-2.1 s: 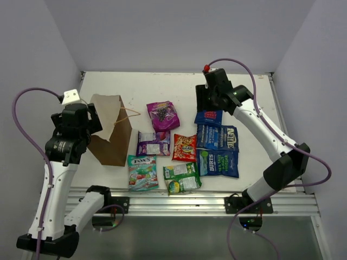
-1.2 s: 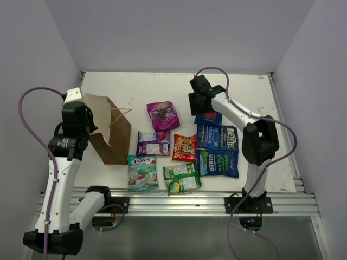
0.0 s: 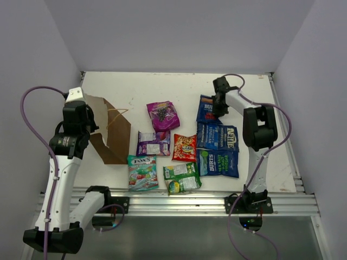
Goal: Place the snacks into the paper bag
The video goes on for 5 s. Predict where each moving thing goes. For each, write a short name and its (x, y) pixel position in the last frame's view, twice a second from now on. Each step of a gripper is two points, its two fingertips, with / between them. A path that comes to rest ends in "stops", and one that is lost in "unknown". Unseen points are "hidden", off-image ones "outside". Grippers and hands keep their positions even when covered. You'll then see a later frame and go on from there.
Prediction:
brown paper bag: (110, 129) (113, 127) (116, 127) (116, 129) stops
blue Burts spicy chilli crisp packet: (210, 110) (166, 56) (128, 76) (119, 107) (120, 134) (120, 136) (120, 136) (120, 136) (120, 136) hidden hidden
blue Kettle crisp packet: (217, 137) (217, 137) (217, 137) (217, 137) (217, 137) (217, 137) (217, 137) (191, 125) (136, 98) (114, 109) (116, 125)
robot's left gripper: (89, 121)/(89, 121) (94, 119)/(94, 119) (102, 118)/(102, 118) (102, 120)/(102, 120) stops
robot's right gripper: (217, 118)/(217, 118) (179, 62)/(179, 62) (136, 82)/(136, 82) (124, 110)/(124, 110) (117, 133)/(128, 124) (187, 87)/(210, 84) (196, 130)/(213, 128) (203, 132)/(204, 132) (133, 66)/(134, 65) (99, 113)/(100, 113) (116, 110)/(129, 108)

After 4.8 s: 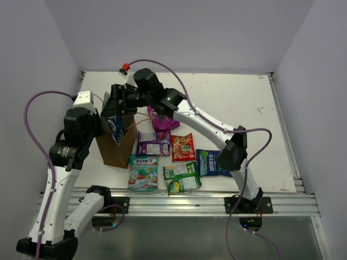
blue Kettle crisp packet: (115, 124) (117, 127) (119, 130) (120, 131) (120, 131) (120, 134) stops
blue Burts salt and vinegar crisp packet: (218, 163) (217, 162) (215, 161) (189, 142) (123, 92) (115, 113) (121, 116) (123, 116) stops
magenta candy bag: (163, 116) (163, 116) (163, 116) (163, 116) (163, 116) (163, 116) (163, 116) (163, 116) (163, 116) (165, 114) (124, 76)
robot's left gripper: (101, 121)/(101, 121) (105, 121)/(105, 121) (110, 121)/(110, 121) (109, 121)/(109, 121) (109, 120)/(109, 120) (107, 121)/(107, 121) stops
robot's right gripper: (103, 114)/(114, 114) (190, 138)/(204, 138) (204, 165)/(208, 165) (184, 130)/(185, 130) (116, 89)/(116, 89) (103, 113)/(111, 116) (154, 89)/(164, 91) (163, 118)/(174, 118) (169, 117)/(179, 115) (172, 115)/(173, 115) (137, 77)/(138, 76)

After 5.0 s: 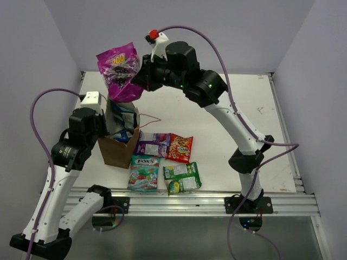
magenta candy bag: (120, 73) (118, 109) (120, 117) (122, 124) (123, 125) (123, 125) (124, 125) stops
red snack packet: (180, 148) (180, 148) (180, 148) (180, 148) (180, 138) (125, 93) (120, 127) (118, 132) stops
purple and white candy bag: (153, 145) (153, 145) (154, 144) (154, 144) (154, 144) (154, 144) (154, 144) (154, 144) (154, 144) (154, 143) (174, 118)
robot's right gripper: (135, 79)/(135, 79) (126, 114)/(127, 113) (137, 110)/(156, 100) (178, 147)/(195, 142) (183, 137)/(184, 137) (131, 82)/(132, 81) (120, 132)/(131, 123) (170, 113)/(188, 108) (160, 146)/(174, 141) (160, 145)/(161, 145) (182, 115)/(183, 115)

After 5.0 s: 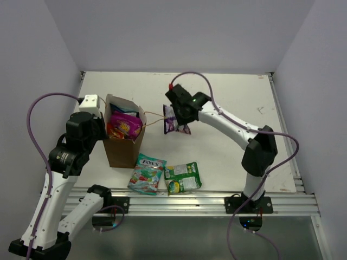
brown paper bag: (124, 132) (124, 132) (124, 132) (125, 132) (125, 132) (125, 132) (132, 135) stops
blue Burts salt and vinegar crisp packet: (125, 118) (125, 118) hidden (125, 118) (125, 118) (125, 118) hidden (133, 118) stops
purple and white candy bag: (176, 120) (126, 91) (123, 125) (126, 125) (126, 125) (125, 126) (128, 128) stops
green candy bag: (182, 178) (182, 178) (182, 178) (182, 178) (181, 179) (158, 122) (137, 122) (150, 118) (151, 93) (124, 76) (124, 94)
teal Fox's candy bag: (147, 174) (147, 174) (147, 174) (147, 174) (147, 174) (147, 174) (158, 180) stops
robot's right gripper: (183, 122)/(183, 122) (138, 95)/(138, 95) (127, 120)/(144, 108) (187, 167)/(201, 155) (181, 181)/(193, 173) (170, 132)/(171, 132) (139, 111)/(140, 111) (154, 111)/(155, 111) (169, 98)/(170, 98) (134, 71)/(135, 70) (132, 89)/(133, 89)

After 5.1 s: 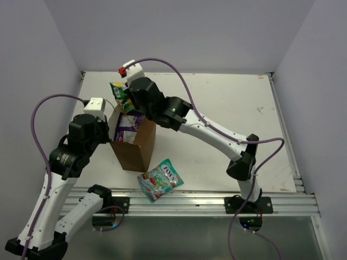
green candy bag: (125, 98) (125, 118) (118, 122) (118, 127) (123, 127) (123, 127) (125, 126) (125, 127) (126, 128) stops
teal Fox's candy bag: (160, 180) (160, 180) (160, 180) (160, 180) (160, 180) (160, 180) (160, 180) (159, 154) (149, 104) (127, 95) (111, 102)
robot's right gripper: (135, 92)/(136, 92) (133, 113)/(134, 112) (121, 114)/(122, 113) (123, 124)/(125, 122) (137, 105)/(158, 91) (172, 174)/(184, 160) (156, 185)/(167, 170) (174, 175)/(175, 174) (163, 80)/(165, 79) (136, 95)/(138, 94) (116, 102)/(117, 100)

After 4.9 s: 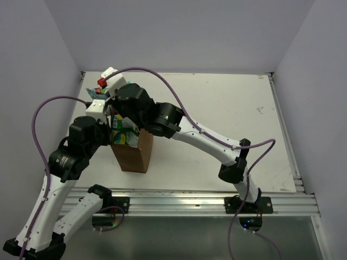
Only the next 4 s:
brown paper bag: (131, 138) (131, 138) (132, 138) (133, 137) (133, 136) (138, 137) (154, 138) (170, 138) (172, 139)
green candy bag: (126, 131) (126, 132) (128, 133) (129, 133) (129, 133) (134, 133) (150, 133) (168, 133) (168, 136)
teal Fox's candy bag: (108, 97) (121, 120) (125, 129) (129, 127) (130, 126) (135, 127) (149, 126) (169, 127) (170, 128)
robot's left gripper: (112, 129)/(112, 129) (111, 130)/(111, 130) (110, 130)/(110, 130) (111, 129)/(111, 129) (112, 130)/(112, 130) (117, 131)/(117, 131) (134, 129)/(134, 129) (152, 130)/(152, 130) (148, 110)/(161, 115)
robot's right gripper: (117, 98)/(119, 96) (124, 115)/(125, 114) (131, 125)/(133, 123) (132, 105)/(153, 91) (143, 130)/(160, 120) (159, 124)/(159, 124) (173, 122)/(174, 122) (193, 121)/(193, 121) (186, 111)/(206, 106)

